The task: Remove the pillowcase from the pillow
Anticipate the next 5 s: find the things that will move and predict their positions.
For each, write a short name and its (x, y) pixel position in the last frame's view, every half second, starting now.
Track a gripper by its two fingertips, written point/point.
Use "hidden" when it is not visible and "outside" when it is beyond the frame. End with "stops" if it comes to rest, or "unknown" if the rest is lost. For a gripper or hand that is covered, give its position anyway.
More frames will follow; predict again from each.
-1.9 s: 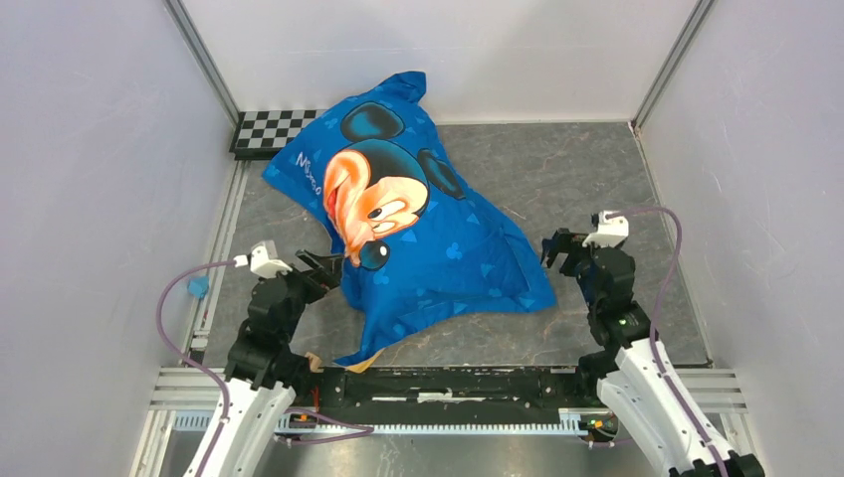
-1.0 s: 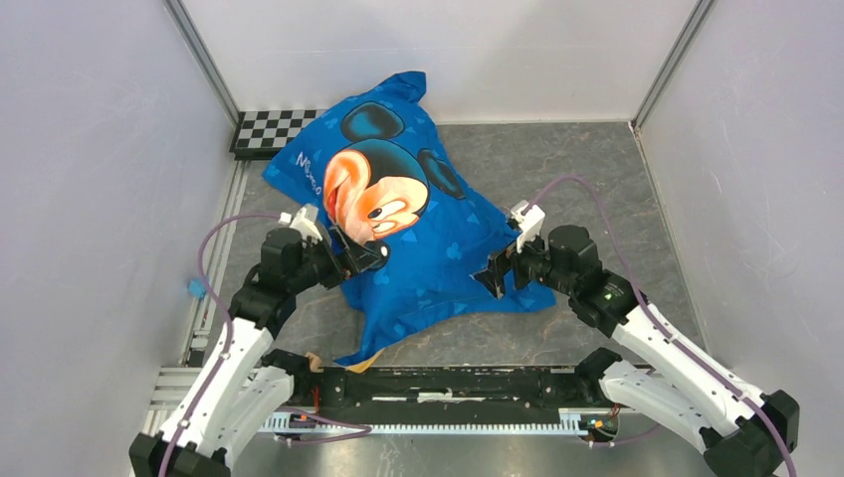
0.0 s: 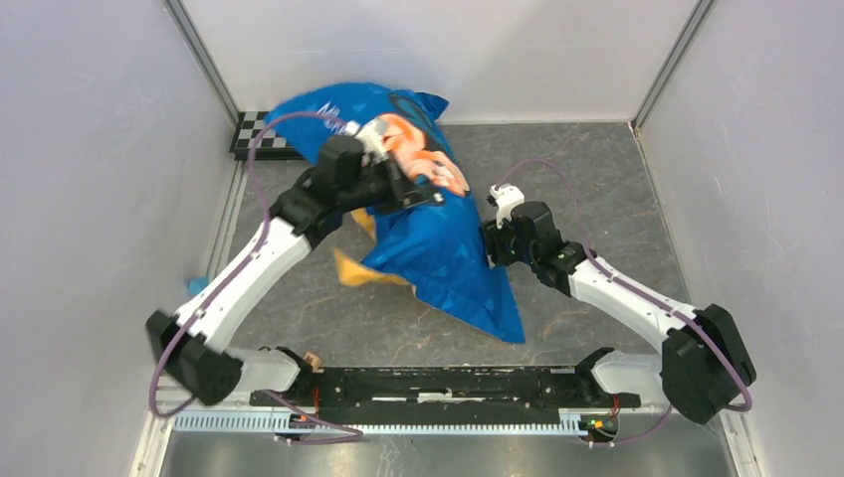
blue and orange Mickey pillowcase: (405, 202) (439, 185) (472, 177) (491, 177) (505, 175) (514, 169) (513, 169) (512, 169) (480, 216) (463, 253) (474, 257)
white pillow: hidden hidden hidden hidden hidden hidden hidden hidden (455, 248) (461, 251) (472, 256)
robot's left gripper: (430, 197)/(430, 197) (545, 169)/(545, 169) (563, 169)/(563, 169) (555, 161)/(565, 159) (456, 112)/(485, 106) (421, 156)/(452, 152) (403, 122)/(432, 121) (445, 125)/(445, 125) (422, 147)/(422, 147) (440, 181)/(444, 180) (391, 203)/(417, 197)
robot's right gripper: (478, 251)/(496, 242) (521, 249)/(552, 245) (539, 217)/(579, 210) (544, 213)/(544, 213) (579, 214)/(579, 214) (598, 213)/(599, 213) (595, 211)/(596, 212) (593, 211)/(594, 211) (581, 167)/(588, 169) (551, 149)/(590, 148) (453, 236)/(479, 210)

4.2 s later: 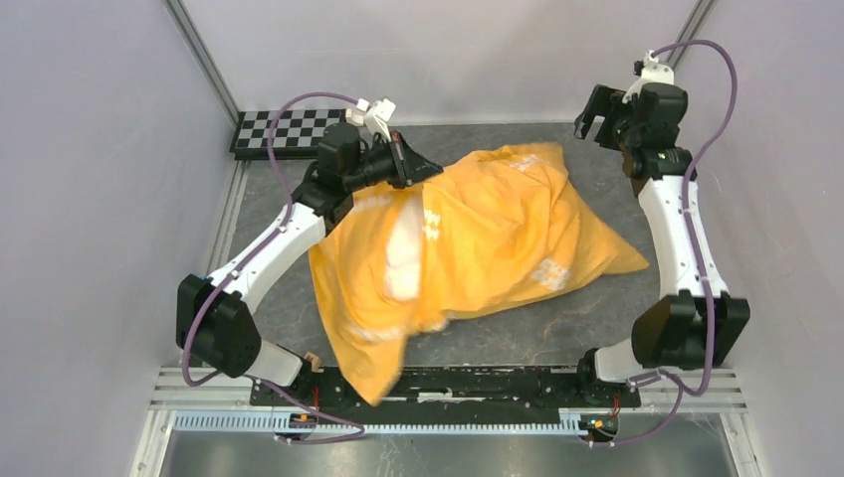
blue and orange Mickey pillowcase: (458, 250) (468, 255) (478, 259) (490, 257) (508, 246) stops
white pillow: (455, 248) (466, 253) (476, 258) (488, 257) (504, 246) stops
robot's left gripper: (440, 167)/(440, 167) (425, 183)/(439, 180) (369, 226)/(396, 220) (364, 281)/(386, 268) (392, 233)/(412, 222) (332, 233)/(362, 218) (389, 269)/(418, 265) (416, 268)/(452, 269) (420, 265)/(438, 265) (407, 273)/(407, 273) (412, 276)/(412, 276)
robot's right gripper: (577, 121)/(615, 129) (496, 192)/(527, 179) (444, 254)/(469, 223) (485, 225)/(485, 225) (505, 223)/(505, 223) (503, 222)/(505, 221) (486, 233)/(522, 214) (493, 235)/(531, 216) (469, 256)/(499, 228) (436, 276)/(455, 245) (432, 277)/(457, 251)

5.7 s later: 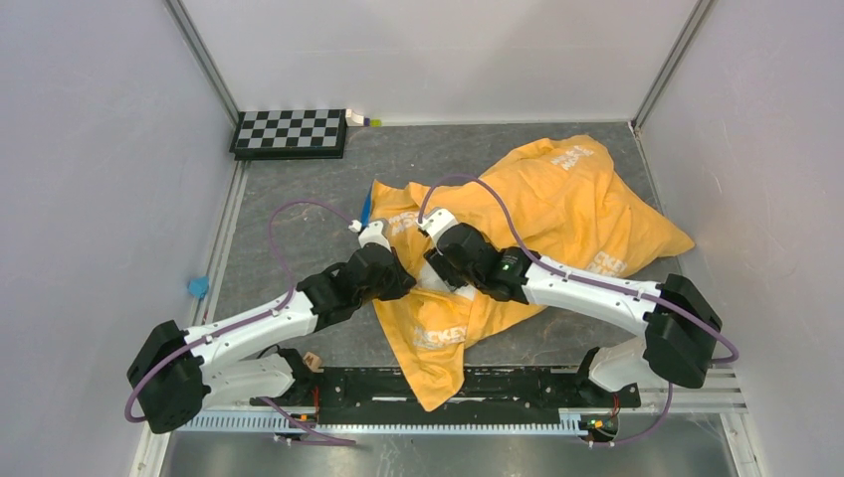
blue and orange Mickey pillowcase: (516, 245) (523, 240) (530, 236) (533, 235) (533, 235) (533, 236) (533, 236) (533, 237) (534, 237) (533, 233) (534, 230)
white pillow: (512, 244) (523, 235) (533, 229) (535, 228) (534, 230) (533, 231) (533, 232) (534, 232) (535, 232) (537, 226) (538, 220)
robot's left gripper: (413, 280)/(413, 280) (413, 274)/(413, 274) (424, 269)/(424, 269) (425, 274)/(426, 274) (421, 276)/(422, 276) (421, 281)/(423, 281) (418, 292)/(437, 293) (432, 307)/(449, 308) (440, 309)/(451, 309) (451, 313)/(463, 315) (464, 308)/(478, 311)
robot's right gripper: (446, 270)/(463, 256) (476, 238)/(476, 238) (501, 227)/(501, 227) (494, 234)/(494, 234) (460, 263)/(488, 238) (460, 283)/(490, 255) (464, 278)/(495, 250) (472, 278)/(479, 273) (482, 259)/(482, 259) (478, 253)/(478, 253) (486, 233)/(486, 233)

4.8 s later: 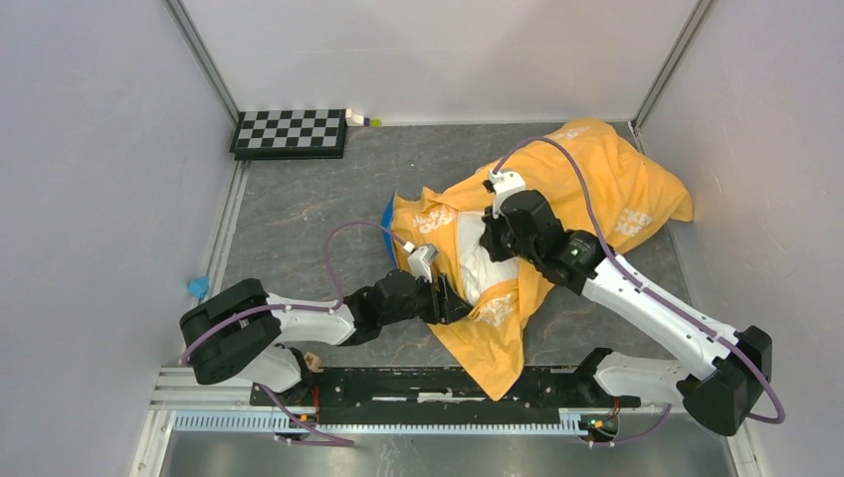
blue and orange Mickey pillowcase: (533, 231) (535, 228) (524, 214) (514, 200) (522, 216) (525, 223) (525, 225) (527, 224) (529, 225) (530, 229) (523, 239)
white pillow: (537, 221) (539, 219) (532, 207) (522, 198) (528, 211) (530, 216) (530, 218) (528, 221) (526, 224) (518, 231) (501, 242)
robot's left gripper: (461, 310)/(475, 312) (473, 311)/(489, 315) (481, 339)/(494, 344) (444, 330)/(464, 335) (416, 266)/(447, 275) (424, 224)/(453, 233) (417, 208)/(435, 211) (376, 214)/(386, 213) (386, 218)/(397, 215) (366, 193)/(393, 186) (376, 245)/(401, 237)
robot's right gripper: (483, 237)/(483, 237) (489, 233)/(489, 233) (484, 209)/(484, 209) (493, 186)/(493, 186) (488, 211)/(488, 211) (482, 230)/(482, 230) (485, 233)/(485, 233) (512, 239)/(512, 239) (518, 242)/(518, 242) (491, 256)/(491, 256) (462, 261)/(462, 261)

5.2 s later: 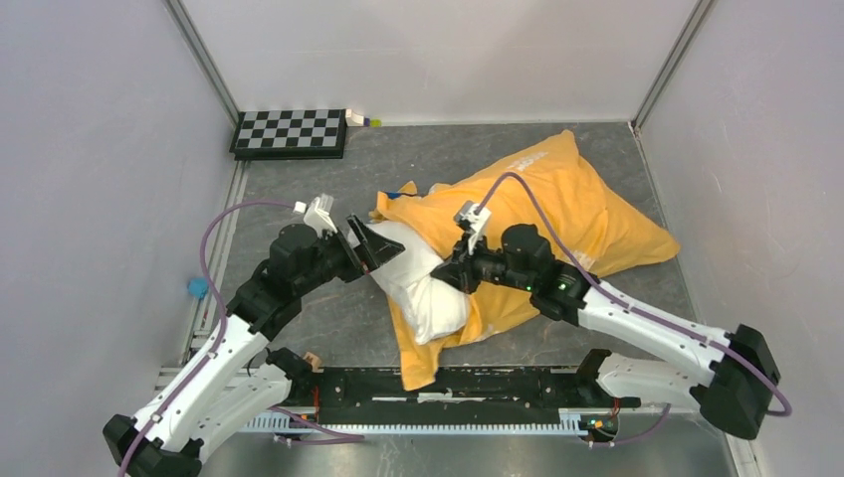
blue and orange Mickey pillowcase: (520, 244) (514, 246) (513, 245) (513, 245) (513, 244) (507, 245) (493, 245) (473, 245) (418, 248) (417, 247) (404, 248)
white pillow: (493, 246) (481, 254) (480, 254) (480, 254) (480, 254) (467, 252) (447, 247) (423, 243) (376, 248) (378, 248) (365, 251)
robot's left gripper: (380, 258)/(402, 247) (388, 281)/(411, 269) (377, 291)/(405, 275) (376, 305)/(402, 290) (393, 303)/(414, 292) (375, 277)/(375, 277) (346, 253)/(346, 253) (319, 246)/(319, 246) (286, 244)/(286, 244) (287, 246)/(287, 246) (270, 256)/(270, 256)
robot's right gripper: (430, 273)/(432, 270) (438, 266)/(465, 239) (445, 279)/(473, 252) (440, 288)/(464, 257) (454, 277)/(477, 255) (495, 248)/(511, 242) (538, 233)/(539, 233) (553, 228)/(553, 228) (527, 228)/(565, 223) (510, 270)/(542, 258) (517, 283)/(552, 279)

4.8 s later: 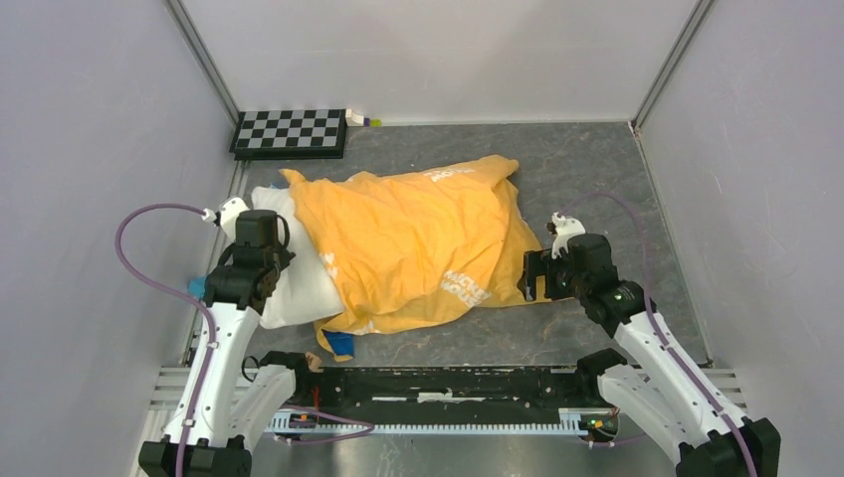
blue and orange Mickey pillowcase: (410, 248) (393, 250) (390, 247) (425, 242) (432, 242) (438, 240) (441, 240) (435, 245) (435, 250) (457, 249) (481, 245)
white pillow: (369, 250) (359, 253) (357, 253) (379, 253) (381, 254) (380, 248) (375, 246) (367, 251) (368, 251) (394, 249) (414, 246)
robot's left gripper: (275, 253)/(275, 253) (255, 262)/(255, 262) (250, 267)/(250, 267) (269, 264)/(269, 264) (268, 263)/(268, 263) (261, 250)/(261, 250) (254, 251)/(254, 251) (220, 258)/(220, 258) (253, 249)/(253, 249) (311, 243)/(311, 243) (330, 247)/(330, 247)
robot's right gripper: (518, 284)/(552, 277) (507, 281)/(540, 276) (530, 267)/(530, 267) (580, 251)/(580, 251) (594, 259)/(594, 259) (599, 245)/(599, 245) (607, 236)/(607, 236) (658, 221)/(658, 221) (560, 198)/(590, 207) (456, 228)/(484, 208) (407, 234)/(430, 208)

